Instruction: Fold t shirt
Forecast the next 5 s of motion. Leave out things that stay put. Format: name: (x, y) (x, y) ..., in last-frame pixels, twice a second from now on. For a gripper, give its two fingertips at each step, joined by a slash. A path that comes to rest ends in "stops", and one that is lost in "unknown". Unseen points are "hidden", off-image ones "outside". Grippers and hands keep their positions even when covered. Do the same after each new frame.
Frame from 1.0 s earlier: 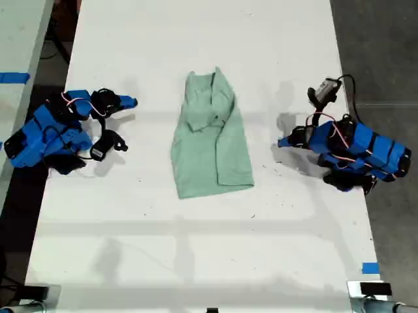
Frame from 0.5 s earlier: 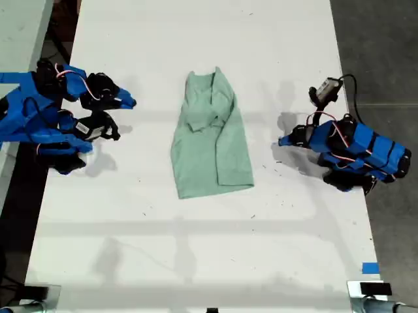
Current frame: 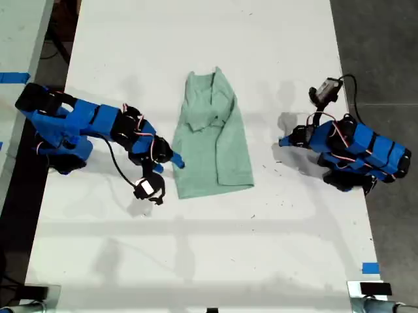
green t-shirt: (211, 140) (211, 140) (206, 139) (201, 138) stops
robot's left gripper: (171, 169)/(183, 166) (179, 179)/(190, 176) (172, 176)/(172, 176) (181, 165)/(181, 165) (214, 161)/(223, 162) (169, 110)/(169, 110) (144, 104)/(144, 104) (137, 103)/(137, 103) stops

